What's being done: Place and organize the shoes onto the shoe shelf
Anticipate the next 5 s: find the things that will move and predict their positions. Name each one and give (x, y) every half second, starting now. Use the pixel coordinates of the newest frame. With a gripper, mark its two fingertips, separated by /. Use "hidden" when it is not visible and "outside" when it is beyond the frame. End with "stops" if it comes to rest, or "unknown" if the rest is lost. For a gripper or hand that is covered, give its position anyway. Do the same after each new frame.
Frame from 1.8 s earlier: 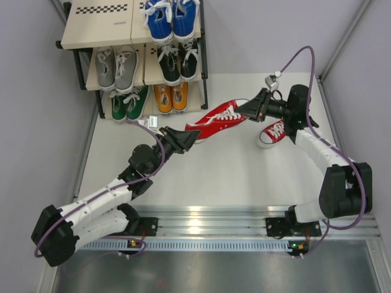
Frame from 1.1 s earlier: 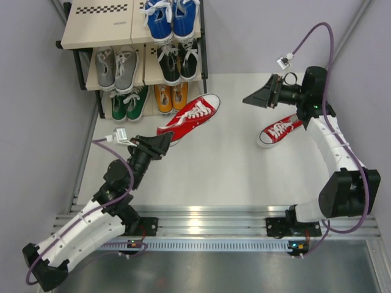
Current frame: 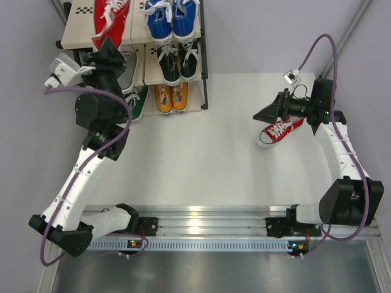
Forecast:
red sneaker with white laces: (112, 13) (64, 6) (66, 8) (82, 10) (85, 11) (87, 12) (87, 16) stops
robot's left gripper: (99, 46)/(105, 38) (62, 39)/(64, 28) (61, 39)/(62, 28) (72, 36)/(73, 25) (77, 36)/(77, 25) (81, 39)/(80, 15) (88, 47)/(85, 21) (84, 57)/(84, 31) (105, 112)/(117, 95) (140, 153)/(151, 142) (145, 158)/(154, 148)
robot's right gripper: (254, 116)/(260, 112) (254, 117)/(261, 113) (257, 116)/(264, 111) (258, 119)/(265, 114) (259, 118)/(265, 113) (259, 118)/(266, 113) (259, 118)/(266, 113) (260, 122)/(267, 117) (275, 120)/(291, 118) (289, 120)/(298, 108) (295, 120)/(299, 107)

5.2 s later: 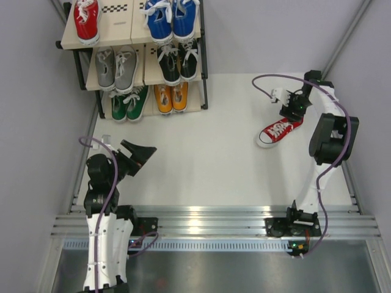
red sneaker with white laces: (280, 131) (276, 127) (262, 127) (247, 127) (236, 127) (235, 124) (225, 129) (218, 141) (222, 144) (221, 138) (222, 133)
robot's left gripper: (146, 159)/(155, 148) (151, 161)/(158, 150) (153, 161)/(159, 149) (174, 158)/(185, 149) (219, 148)/(233, 144) (230, 144)/(237, 142) (219, 150)/(223, 150) (204, 162)/(206, 162) (207, 166)/(209, 166) (203, 151)/(208, 153) (185, 135)/(198, 144)
robot's right gripper: (289, 121)/(291, 110) (286, 120)/(286, 120) (266, 134)/(266, 134) (244, 138)/(244, 138) (241, 142)/(241, 142) (238, 139)/(238, 139) (234, 142)/(243, 139) (236, 141)/(241, 135) (229, 130)/(230, 129) (230, 119)/(230, 118) (232, 115)/(233, 117)

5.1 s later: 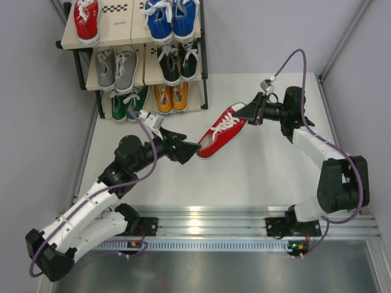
red sneaker with white laces: (222, 131) (224, 126) (226, 122) (226, 123) (226, 121) (225, 120) (223, 122) (210, 127) (185, 104) (158, 46) (124, 14)
robot's left gripper: (187, 136)/(200, 145) (191, 137)/(205, 143) (198, 144)/(209, 141) (198, 132)/(207, 127) (199, 131)/(208, 126) (205, 129)/(212, 123) (202, 129)/(205, 126) (190, 137)/(194, 135) (162, 121)/(166, 118) (138, 63)/(142, 58) (101, 26)/(103, 16)
robot's right gripper: (233, 115)/(234, 117) (235, 113)/(236, 116) (238, 110)/(239, 112) (238, 110)/(239, 113) (238, 108)/(238, 111) (238, 106)/(238, 109) (237, 107)/(237, 109) (236, 103)/(239, 108) (254, 107)/(261, 108) (255, 117)/(263, 116) (257, 118)/(265, 117)

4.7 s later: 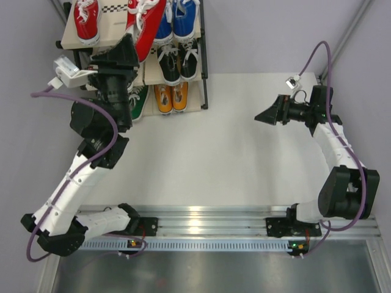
red sneaker with white laces: (145, 20) (105, 9) (113, 15) stops
robot's left gripper: (122, 41)/(126, 34) (93, 27)/(94, 17) (101, 36)/(102, 26) (101, 35)/(101, 25) (98, 35)/(99, 23) (96, 39)/(97, 13) (89, 45)/(92, 18) (83, 72)/(90, 48) (93, 78)/(99, 59) (100, 58)/(101, 47) (100, 49)/(100, 40)
robot's right gripper: (255, 117)/(263, 116) (259, 118)/(267, 117) (260, 118)/(268, 117) (261, 119)/(269, 119) (262, 118)/(270, 117) (262, 118)/(270, 117) (263, 119)/(271, 118) (264, 122)/(273, 119) (264, 125)/(273, 121) stops

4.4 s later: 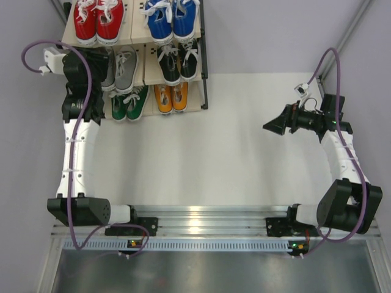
robot's left gripper: (100, 60)/(102, 48) (99, 51)/(100, 41) (103, 43)/(104, 37) (104, 46)/(104, 38) (97, 48)/(98, 33) (75, 48)/(79, 39) (84, 46)/(86, 43) (87, 45)/(89, 42) (89, 53)/(91, 49) (110, 35)/(111, 31) (105, 35)/(106, 30)

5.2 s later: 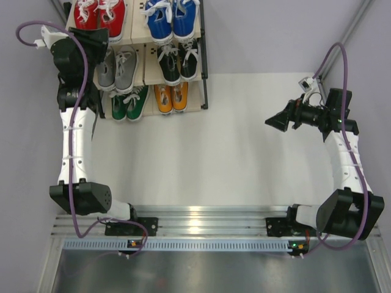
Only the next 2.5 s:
robot's left gripper: (104, 36)/(105, 29) (105, 35)/(107, 29) (100, 38)/(105, 23) (96, 102)/(114, 92) (97, 143)/(117, 133) (98, 149)/(119, 139)
robot's right gripper: (266, 121)/(276, 115) (266, 121)/(276, 115) (266, 122)/(277, 115) (271, 121)/(286, 111) (290, 116)/(310, 111) (298, 116)/(320, 117)

